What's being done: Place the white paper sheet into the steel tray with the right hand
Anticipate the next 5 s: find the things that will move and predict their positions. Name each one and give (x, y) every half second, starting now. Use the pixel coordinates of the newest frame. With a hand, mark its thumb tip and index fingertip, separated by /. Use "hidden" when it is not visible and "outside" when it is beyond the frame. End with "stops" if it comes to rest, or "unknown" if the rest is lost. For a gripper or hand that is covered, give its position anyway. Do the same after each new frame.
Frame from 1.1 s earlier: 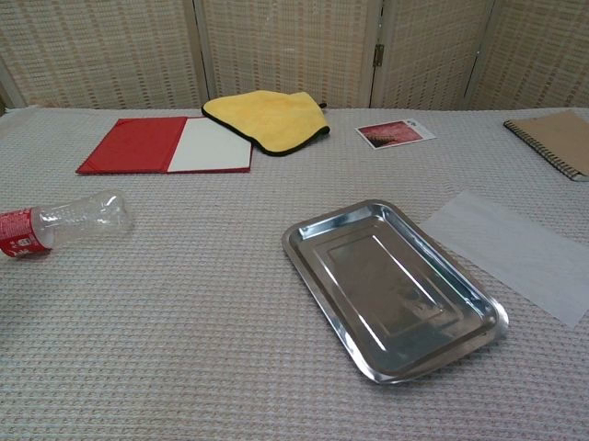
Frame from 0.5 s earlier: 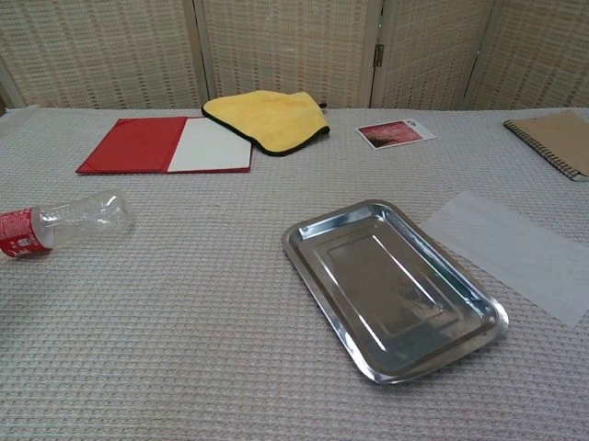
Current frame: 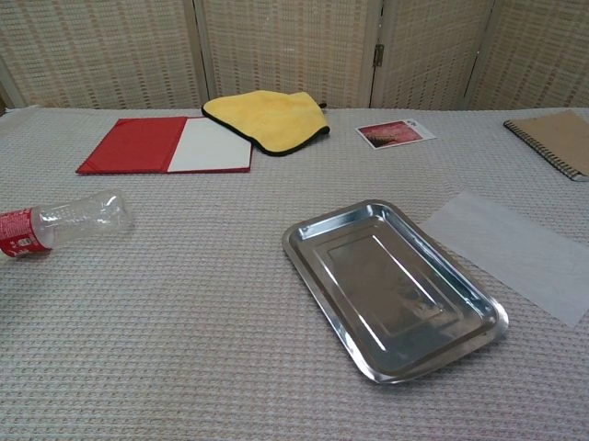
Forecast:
white paper sheet: (519, 250) (519, 250) (519, 250) (519, 250) (519, 250) (519, 250) (520, 250) (523, 244) (528, 213) (490, 179) (432, 185)
right robot hand: outside outside outside outside outside (587, 302)/(580, 277) (587, 293)/(562, 274) (580, 274)/(562, 267) (587, 208)/(578, 200) (532, 122)/(520, 123) (473, 123)/(457, 128)

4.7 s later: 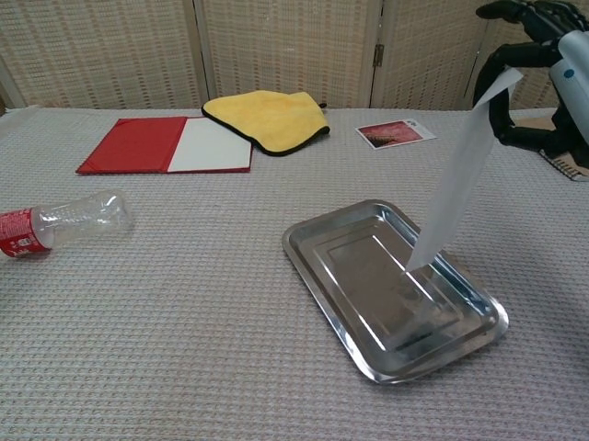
white paper sheet: (460, 175) (413, 192) (381, 218) (400, 264) (392, 274) (387, 277) (387, 285) (385, 281) (387, 284) stops
right robot hand: (493, 99)/(478, 107) (460, 139)/(444, 142) (442, 194)/(425, 191) (479, 293)/(453, 278) (467, 310)/(428, 287) (447, 322)/(385, 259) (441, 340)/(378, 269) (448, 324)/(377, 249) (443, 319)/(373, 248) (440, 303)/(368, 222) outside

